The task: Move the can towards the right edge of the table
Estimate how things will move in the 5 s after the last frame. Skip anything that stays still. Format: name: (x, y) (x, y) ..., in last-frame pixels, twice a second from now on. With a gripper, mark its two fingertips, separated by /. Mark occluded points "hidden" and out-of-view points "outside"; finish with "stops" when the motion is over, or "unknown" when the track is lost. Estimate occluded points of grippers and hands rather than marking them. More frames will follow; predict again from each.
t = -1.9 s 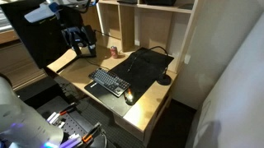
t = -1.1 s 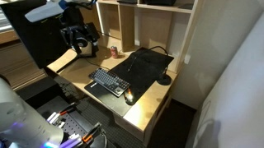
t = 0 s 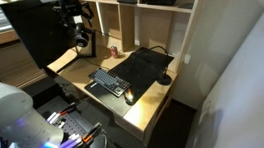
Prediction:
gripper: (91, 26)/(74, 30) (92, 28)/(74, 31) (93, 26)/(79, 28) (97, 31)/(83, 32) (103, 38)/(91, 37) (105, 38)/(94, 37) (109, 40)/(100, 39) (112, 42)/(103, 40) (122, 45)/(114, 44) (113, 45)/(104, 43) (113, 45)/(105, 44)

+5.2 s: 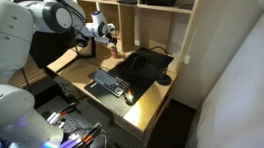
pink soda can: (114, 52) (114, 52) (114, 52) (115, 52) (115, 51) (114, 47) (111, 39) (107, 34) (109, 35) (112, 37) (115, 37)
gripper: (115, 45)/(108, 44) (116, 46)/(108, 45) (117, 48)/(110, 46) (118, 49)/(111, 48) (117, 50)/(112, 48) (118, 43)/(113, 42) (114, 35)/(108, 34) (112, 31)/(105, 29) (106, 33)/(102, 29) (107, 37)/(103, 33) (116, 35)/(115, 28)

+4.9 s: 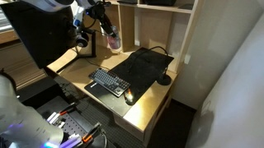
pink soda can: (113, 38) (118, 36) (122, 35) (126, 34) (122, 37) (124, 37) (136, 54) (141, 74) (139, 89) (140, 101) (144, 105)
gripper: (115, 36)/(113, 30) (117, 32)/(118, 24) (122, 34)/(125, 25) (123, 34)/(128, 24) (117, 38)/(126, 29) (115, 39)/(124, 30) (134, 45)/(149, 36) (130, 83)/(144, 80) (130, 84)/(143, 83) (135, 98)/(147, 101) (139, 101)/(150, 104)

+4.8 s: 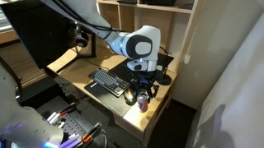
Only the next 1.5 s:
pink soda can: (143, 102) (146, 109) (142, 109) (142, 109)
gripper: (138, 99)/(149, 102) (141, 106)/(152, 109) (137, 107)/(148, 111) (136, 105)/(149, 111)

